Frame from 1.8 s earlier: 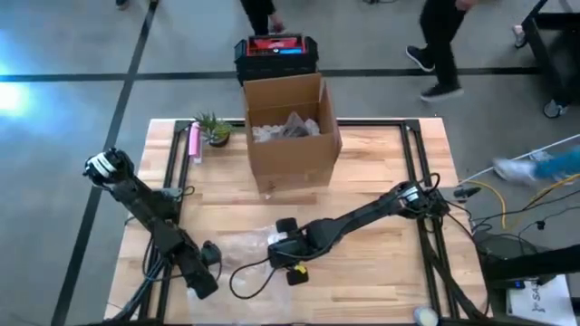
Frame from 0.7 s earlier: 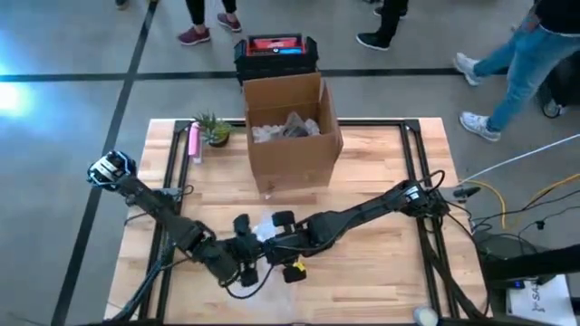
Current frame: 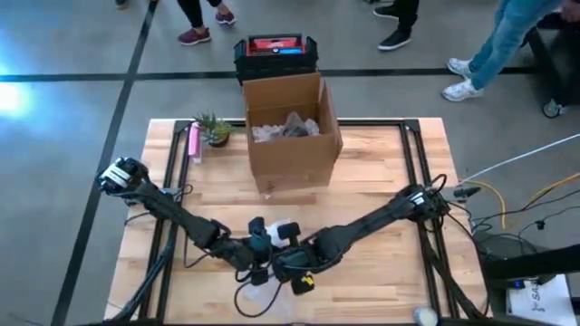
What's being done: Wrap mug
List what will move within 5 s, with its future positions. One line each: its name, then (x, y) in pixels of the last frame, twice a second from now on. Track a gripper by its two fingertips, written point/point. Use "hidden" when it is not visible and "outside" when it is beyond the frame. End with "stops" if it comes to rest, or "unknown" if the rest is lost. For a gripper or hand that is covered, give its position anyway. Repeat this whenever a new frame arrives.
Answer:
left gripper: (279, 252)/(277, 256) (268, 253)/(266, 259) (249, 261)/(247, 265) (265, 258)/(263, 262) (275, 256)/(273, 260) (275, 256)/(273, 260) (275, 256)/(273, 261) (275, 257)/(274, 262) (275, 258)/(273, 262) (271, 256)/(269, 262) (275, 242)/(274, 245)
right gripper: (276, 255)/(278, 261) (276, 254)/(278, 259) (274, 253)/(276, 258) (275, 252)/(277, 257) (275, 252)/(277, 257) (275, 252)/(277, 258) (275, 253)/(277, 258) (277, 242)/(279, 247) (276, 254)/(278, 259) stops

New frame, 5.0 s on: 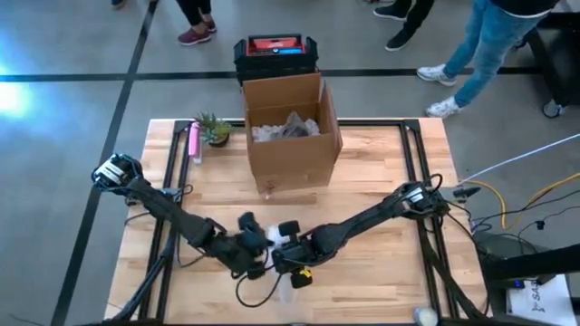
left gripper: (275, 242)/(274, 245) (278, 254)/(277, 259) stops
right gripper: (275, 254)/(277, 259) (275, 253)/(277, 258) (275, 250)/(278, 258) (275, 249)/(279, 264) (275, 253)/(278, 264) (278, 252)/(281, 264) (275, 251)/(278, 259) (275, 248)/(279, 261) (275, 250)/(279, 260) (279, 260)/(281, 267) (280, 264)/(283, 271)

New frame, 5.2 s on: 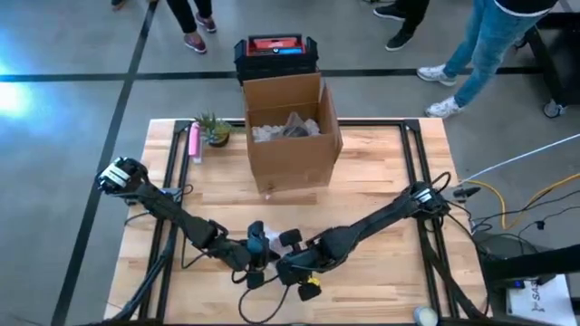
bubble wrap sheet: (284, 261) (285, 263) (281, 255) (277, 249) stops
left gripper: (281, 256)/(280, 260) (281, 256)/(280, 260) (280, 256)/(279, 260) (272, 255)/(271, 259) (277, 254)/(276, 259) (280, 254)/(279, 258) (277, 254)/(276, 258) (276, 254)/(275, 258) (280, 254)/(279, 259) (281, 254)/(280, 258) (273, 242)/(272, 246)
right gripper: (279, 263)/(282, 270) (286, 265)/(289, 271) (277, 257)/(279, 263) (275, 253)/(277, 258) (275, 252)/(276, 257) (280, 244)/(282, 251) (276, 249)/(278, 255) (274, 251)/(276, 257) (274, 249)/(276, 255) stops

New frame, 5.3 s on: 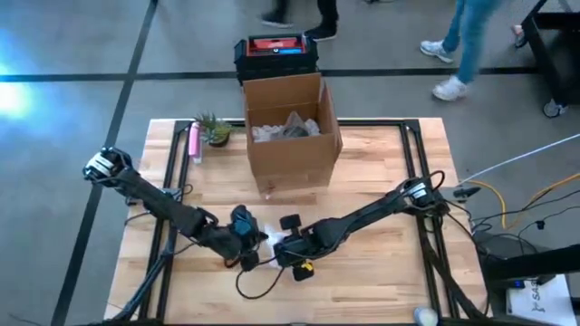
left gripper: (268, 235)/(267, 239) (277, 240)/(276, 244) (279, 245)/(278, 248) (279, 247)/(278, 251) stops

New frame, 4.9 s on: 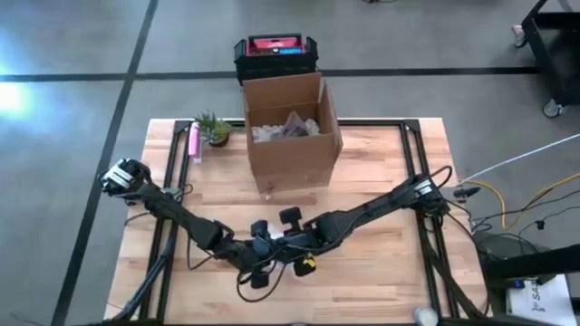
bubble wrap sheet: (284, 251) (283, 251) (282, 252) (282, 252) (285, 249) (289, 246) (291, 196) (293, 116) (288, 110) (282, 120) (279, 121)
pink mug: (284, 249) (284, 249) (284, 249) (284, 249) (286, 248) (290, 246) (291, 197) (291, 116) (287, 112) (281, 121) (277, 122)
left gripper: (281, 250)/(280, 254) (277, 247)/(276, 251) (274, 245)/(273, 249) (274, 245)/(274, 250) (274, 249)/(273, 253) (272, 254)/(271, 257) (271, 254)/(270, 257) (269, 251)/(269, 254) (269, 251)/(268, 254) (268, 252)/(268, 255) (266, 245)/(265, 248)
right gripper: (275, 244)/(277, 254) (275, 245)/(277, 255) (275, 246)/(278, 258) (275, 244)/(280, 264) (277, 246)/(283, 266) (281, 248)/(286, 266) (283, 198)/(287, 215) (286, 113)/(287, 129) (283, 107)/(284, 120) (277, 115)/(281, 127) (294, 114)/(296, 126)

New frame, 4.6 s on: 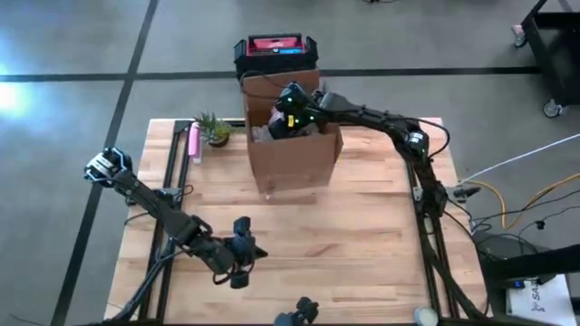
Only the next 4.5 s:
left gripper: (268, 253)/(267, 255) (266, 243)/(265, 246) (263, 233)/(262, 236) (254, 212)/(254, 215) (246, 194)/(246, 197) (245, 194)/(245, 196) (245, 196)/(245, 198) (243, 202)/(243, 205) (232, 197)/(232, 200) (226, 201)/(226, 204)
right gripper: (275, 116)/(280, 128) (298, 114)/(300, 126) (321, 112)/(321, 124) (333, 144)/(333, 151) (340, 182)/(340, 184) (350, 187)/(350, 190) (360, 183)/(360, 186) stops

